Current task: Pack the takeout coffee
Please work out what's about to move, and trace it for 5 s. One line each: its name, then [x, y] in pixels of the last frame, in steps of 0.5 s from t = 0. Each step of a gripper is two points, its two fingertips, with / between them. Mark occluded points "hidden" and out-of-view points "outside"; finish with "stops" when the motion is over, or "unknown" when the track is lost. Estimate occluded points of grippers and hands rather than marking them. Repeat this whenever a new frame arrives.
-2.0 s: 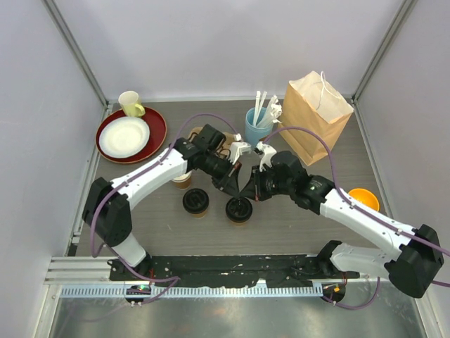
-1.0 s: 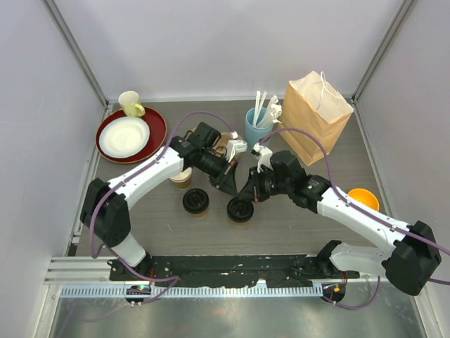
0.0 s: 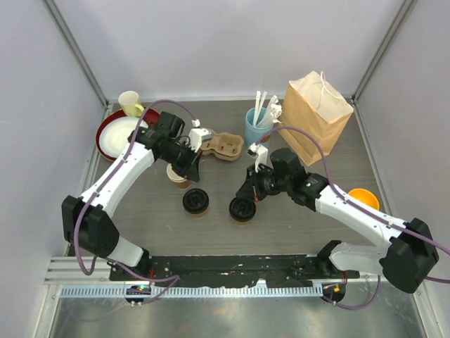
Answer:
paper coffee cup with black lid: [195, 203] [194, 202] [196, 203] [195, 203] [193, 203] [184, 205] stops
robot's left gripper: [199, 180]/[199, 180] [191, 197]/[191, 197] [195, 189]/[195, 189] [187, 190]/[187, 190] [189, 199]/[189, 199] [189, 189]/[189, 189] [185, 191]/[185, 191] [181, 187]/[182, 188] [175, 186]/[179, 189] [170, 188]/[175, 192] [170, 193]/[175, 197]
robot's right gripper: [238, 194]/[238, 194] [241, 205]/[242, 205] [237, 191]/[237, 191] [206, 181]/[206, 181] [197, 190]/[197, 190] [199, 188]/[199, 188] [192, 185]/[192, 185] [191, 187]/[194, 184] [188, 192]/[195, 186] [186, 194]/[192, 187] [188, 193]/[192, 189]

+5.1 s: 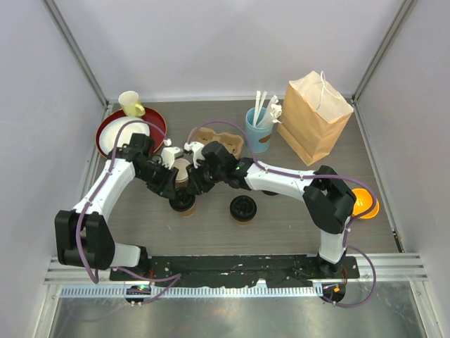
robot's left gripper: [170, 194]/[175, 197] [171, 193]/[176, 197] [170, 187]/[177, 193] [173, 177]/[181, 187] [174, 184]/[180, 191] [176, 183]/[184, 193] [169, 187]/[179, 193] [166, 187]/[176, 192] stops
robot's right gripper: [188, 192]/[191, 189] [188, 192]/[192, 189] [187, 195]/[194, 188] [187, 194]/[195, 187] [197, 203]/[203, 197] [191, 200]/[198, 191] [188, 217]/[181, 197] [190, 215]/[181, 197] [190, 213]/[183, 200] [188, 210]/[183, 201] [190, 213]/[182, 200]

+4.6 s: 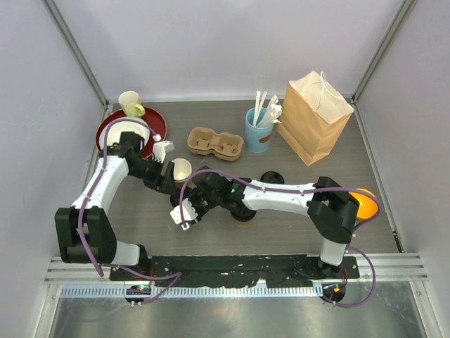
robot's left gripper: [167, 188]/[178, 193] [166, 189]/[176, 194] [165, 188]/[175, 193] [154, 186]/[166, 190] [153, 185]/[165, 189] [155, 186]/[167, 190] [155, 190]/[166, 194] stops
robot's right gripper: [188, 210]/[183, 201] [190, 215]/[181, 200] [184, 218]/[177, 200] [171, 192]/[171, 192] [180, 200]/[180, 200] [178, 197]/[178, 197] [179, 205]/[180, 190] [170, 212]/[174, 198] [172, 209]/[177, 199] [175, 205]/[176, 204] [171, 199]/[172, 197]

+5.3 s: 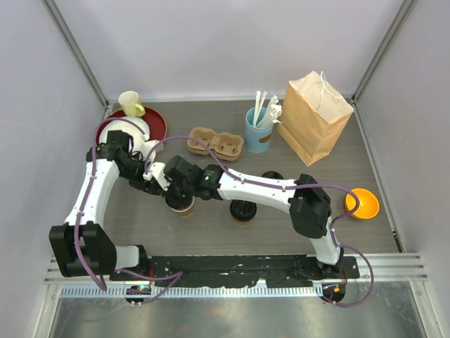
robot's left gripper: [152, 188]/[164, 193] [150, 188]/[162, 193] [150, 189]/[162, 193] [150, 189]/[162, 193] [156, 189]/[167, 193] [159, 189]/[169, 194] [159, 189]/[170, 194] [159, 189]/[170, 193] [171, 191]/[171, 191] [178, 186]/[178, 186] [181, 193]/[181, 193]
robot's right gripper: [173, 203]/[173, 201] [175, 207]/[176, 205] [175, 208]/[175, 206] [175, 208]/[176, 207] [174, 207]/[175, 205] [173, 213]/[178, 203] [173, 219]/[180, 201] [172, 217]/[179, 199] [182, 188]/[182, 188] [181, 187]/[181, 186] [186, 194]/[186, 194]

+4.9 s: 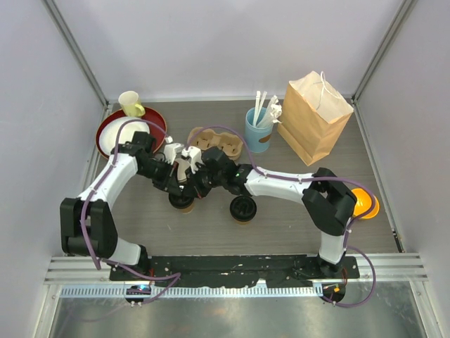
paper coffee cup with black lid: [182, 199] [182, 199] [180, 199] [179, 199] [180, 200] [185, 202] [179, 205] [177, 207] [178, 205] [172, 203] [172, 203]
robot's left gripper: [180, 193]/[181, 193] [176, 184]/[176, 184] [177, 194]/[177, 194] [172, 186]/[172, 186] [165, 193]/[165, 193] [166, 196]/[167, 196] [167, 197]/[167, 198] [165, 195]/[167, 196] [171, 188]/[178, 191] [165, 190]/[171, 191] [158, 188]/[164, 188]
robot's right gripper: [185, 194]/[185, 194] [180, 187]/[180, 187] [184, 196]/[184, 196] [178, 189]/[179, 189] [174, 195]/[174, 194] [179, 199]/[179, 199] [177, 203]/[177, 203] [181, 202]/[181, 202] [191, 202]/[191, 202] [176, 192]/[176, 192] [175, 193]/[176, 192]

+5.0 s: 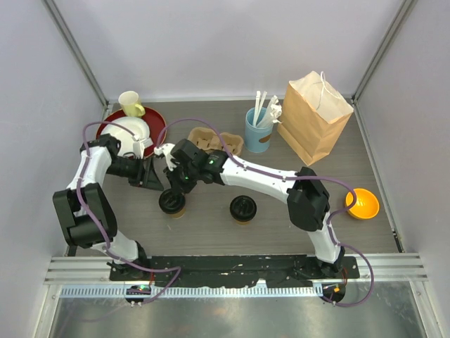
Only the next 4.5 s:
robot's left gripper: [157, 188]/[164, 188] [158, 192]/[160, 192] [159, 191]/[161, 191] [159, 190]/[161, 190] [160, 187]/[162, 189] [159, 187]/[162, 190] [160, 191]/[162, 194] [163, 191]/[165, 195] [166, 197]/[167, 198] [168, 201]/[169, 201]
robot's right gripper: [174, 193]/[176, 191] [182, 193]/[189, 189] [178, 190]/[183, 190] [180, 191]/[186, 191] [178, 196]/[186, 196] [178, 197]/[185, 197] [178, 196]/[185, 196] [180, 195]/[185, 195] [181, 194]/[185, 194] [183, 197]/[187, 197]

